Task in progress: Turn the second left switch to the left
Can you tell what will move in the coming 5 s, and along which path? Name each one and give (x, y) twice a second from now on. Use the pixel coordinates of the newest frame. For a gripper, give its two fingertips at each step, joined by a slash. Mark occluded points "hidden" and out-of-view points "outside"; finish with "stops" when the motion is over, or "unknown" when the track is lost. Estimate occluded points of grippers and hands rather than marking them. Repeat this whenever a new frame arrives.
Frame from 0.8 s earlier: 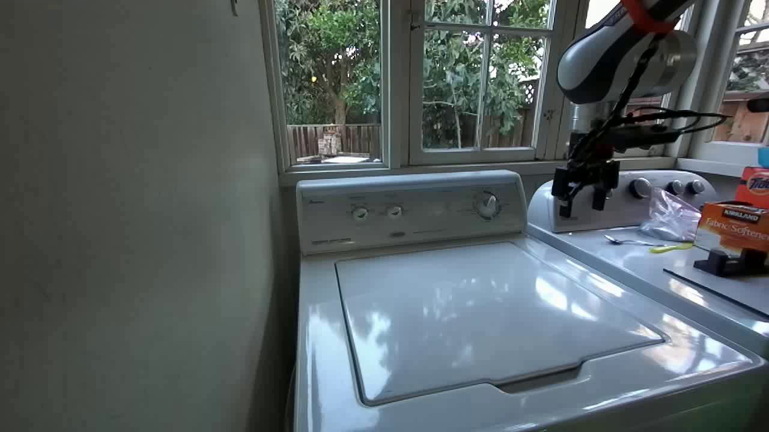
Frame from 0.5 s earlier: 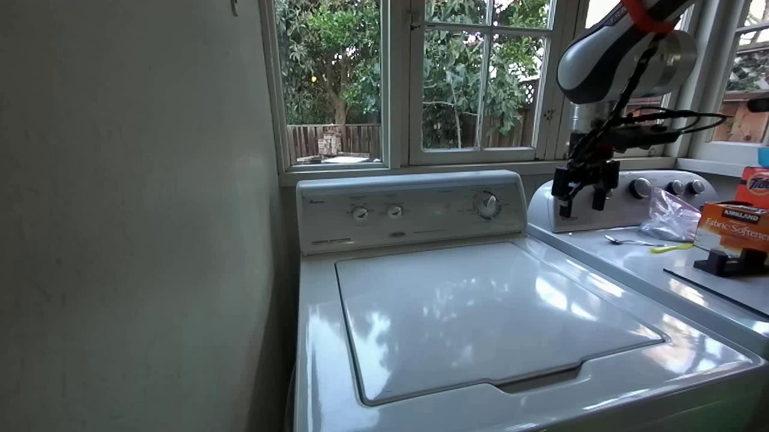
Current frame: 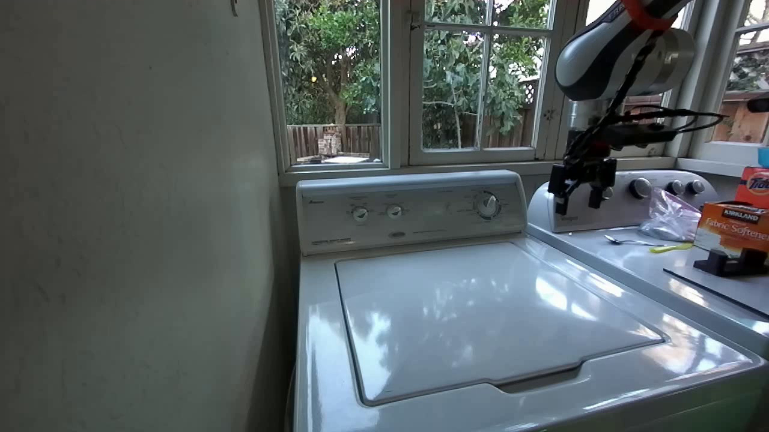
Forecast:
gripper: (593, 209)/(563, 216) (531, 185)/(500, 180) (482, 186)/(450, 171) (460, 196)/(430, 181) (434, 193)/(405, 173) (395, 206)/(372, 180) (399, 214)/(378, 188) (401, 214)/(382, 187) (405, 223)/(387, 196) (400, 219)/(388, 200) (397, 215)/(391, 206)

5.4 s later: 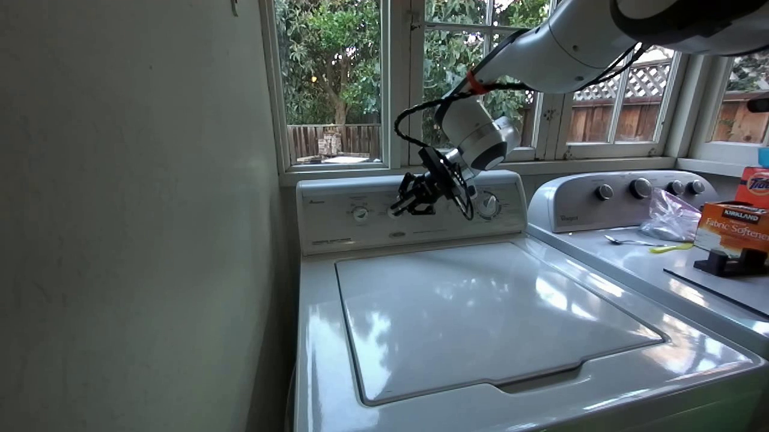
gripper: (395, 217)/(392, 211) (395, 215)/(392, 211) (396, 215)/(392, 212) (397, 214)/(393, 212) (398, 213)/(394, 212) (400, 211)/(395, 212) (401, 210)/(396, 211) (404, 209)/(398, 211) (454, 181)/(432, 193) (472, 162)/(443, 175) (459, 175)/(426, 177)

